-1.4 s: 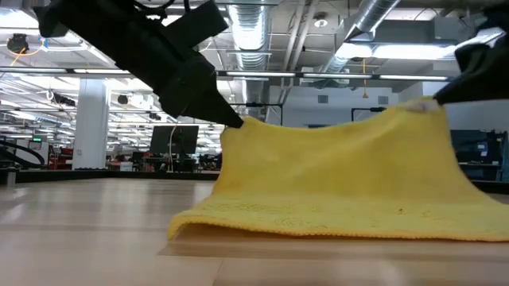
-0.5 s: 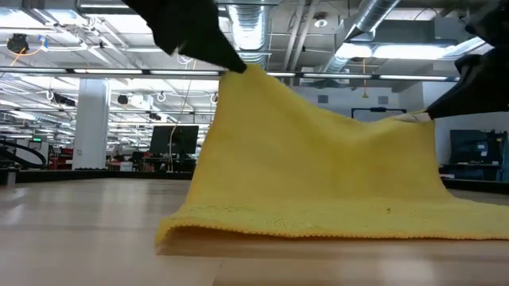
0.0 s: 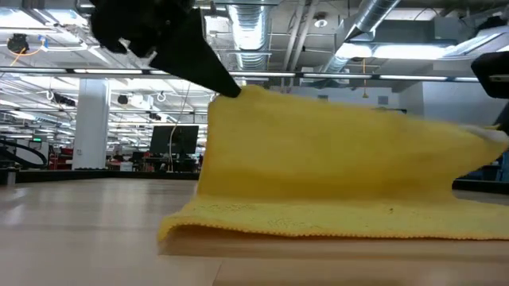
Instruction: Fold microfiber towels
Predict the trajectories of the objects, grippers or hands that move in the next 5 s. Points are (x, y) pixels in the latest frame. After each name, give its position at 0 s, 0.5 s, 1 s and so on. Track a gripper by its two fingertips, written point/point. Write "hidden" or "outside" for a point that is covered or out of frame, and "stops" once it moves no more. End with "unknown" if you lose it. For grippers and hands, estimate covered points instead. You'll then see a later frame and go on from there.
yellow microfiber towel: (334, 175) (325, 180) (315, 185) (306, 191) (311, 194) (314, 191) (314, 181) (326, 189) (316, 192) (299, 177) (301, 186)
robot's left gripper: (241, 90)/(241, 90) (255, 79)/(255, 79) (229, 83)/(229, 83) (232, 95)/(232, 95) (215, 121)/(215, 121) (226, 85)/(226, 86) (209, 80)/(209, 80) (205, 124)/(205, 124) (225, 112)/(225, 112) (224, 87)/(224, 87) (193, 140)/(193, 140)
robot's right gripper: (501, 130)/(499, 130) outside (500, 142)/(499, 142) (439, 125)/(439, 125) outside outside outside outside outside (377, 104)/(377, 104) (438, 170)/(437, 169)

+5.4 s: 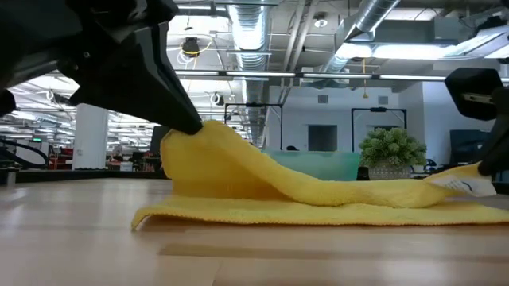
yellow microfiber towel: (312, 194) (319, 194) (333, 200) (334, 205) (338, 205) (343, 206) (347, 207) (351, 208) (362, 210) stops
robot's left gripper: (200, 128)/(200, 129) (191, 133)/(191, 134) (183, 165)/(182, 165) (181, 206)/(179, 211) (185, 137)/(179, 150) (218, 186)/(218, 186) (204, 190)/(204, 190) (230, 190)/(230, 190) (282, 157)/(282, 157) (359, 245)/(359, 245) (340, 218)/(340, 218)
robot's right gripper: (482, 170)/(479, 169) outside outside outside outside outside outside outside outside outside outside

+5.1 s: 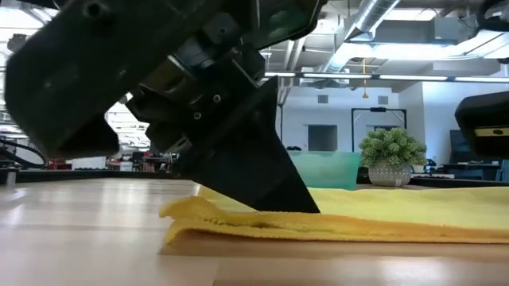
yellow microfiber towel: (360, 211) (352, 211) (349, 211) (352, 212) (352, 214) (346, 215) (321, 216) (313, 216) (310, 216) (358, 217) (389, 218)
robot's left gripper: (311, 235)/(311, 235) (273, 196)/(273, 196) (216, 213)/(216, 213) (205, 221)/(205, 221) (303, 104)/(303, 104) (211, 207)/(211, 207) (218, 171)/(218, 171) (200, 187)/(200, 187) (229, 178)/(229, 178) (218, 210)/(218, 210) (308, 161)/(308, 161)
robot's right gripper: outside outside outside outside outside (474, 203)/(471, 201) (471, 174)/(468, 173) (434, 188)/(433, 187) (456, 162)/(454, 162) (446, 203)/(445, 202) (432, 173)/(431, 172)

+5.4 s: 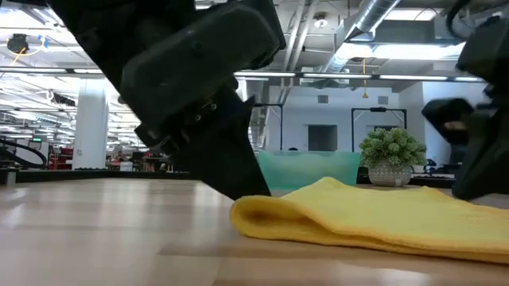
yellow microfiber towel: (387, 218) (389, 217) (391, 216) (407, 217) (417, 218) (422, 218) (425, 218) (424, 218) (426, 218) (429, 216) (445, 214)
robot's left gripper: (269, 211)/(269, 211) (314, 157)/(314, 157) (263, 225)/(263, 225) (279, 219)/(279, 219) (384, 120)/(384, 120) (378, 249)/(378, 249) (443, 134)/(443, 134) (375, 205)/(375, 205) (420, 182)/(420, 182) (482, 197)/(482, 197) (471, 235)/(471, 235)
robot's right gripper: (462, 192)/(459, 191) (433, 179)/(432, 179) (482, 156)/(477, 156) outside outside outside outside outside/(507, 233) outside outside outside

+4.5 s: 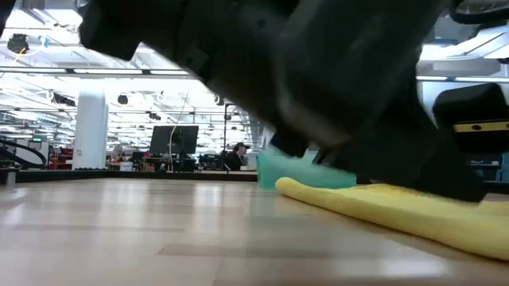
yellow microfiber towel: (429, 216) (445, 214) (449, 213) (449, 213) (448, 213) (446, 203) (435, 197) (423, 196) (414, 201) stops
robot's left gripper: (482, 197)/(482, 197) (471, 235)/(471, 235) (435, 182)/(435, 182) (441, 173)/(441, 173) outside (486, 183)/(486, 183) (350, 153)/(350, 153) (330, 152)/(330, 152) (331, 151)/(331, 151) (349, 146)/(349, 146) (378, 166)/(378, 166)
robot's right gripper: outside outside outside outside outside (437, 74)/(434, 76) (406, 142)/(404, 143) (387, 148)/(385, 148) (372, 184)/(369, 184) (370, 149)/(360, 150) outside/(467, 140)

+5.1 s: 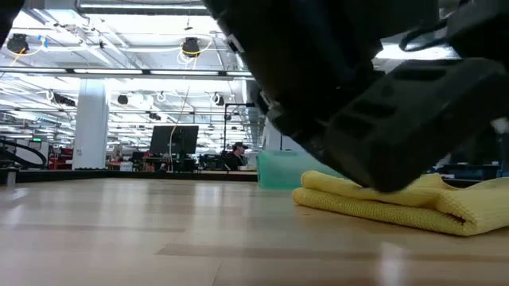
yellow microfiber towel: (414, 200) (414, 201) (414, 201) (409, 201) (403, 201) (411, 203) (411, 203) (401, 202) stops
robot's left gripper: (374, 179)/(374, 179) (371, 195)/(371, 195) (386, 162)/(386, 162) (373, 201)/(373, 201) (323, 165)/(323, 165) (259, 173)/(259, 173) (350, 160)/(350, 160) (308, 185)/(308, 185) (299, 139)/(299, 139) (306, 176)/(306, 176) (280, 183)/(280, 183)
robot's right gripper: outside/(475, 159) (372, 169)/(370, 167) (467, 150)/(461, 150) (370, 188)/(369, 187) (437, 182)/(432, 181) (468, 185)/(462, 185) (382, 190)/(380, 190) (390, 147)/(388, 148) (415, 164)/(408, 164) (393, 192)/(387, 190) (414, 132)/(407, 132)

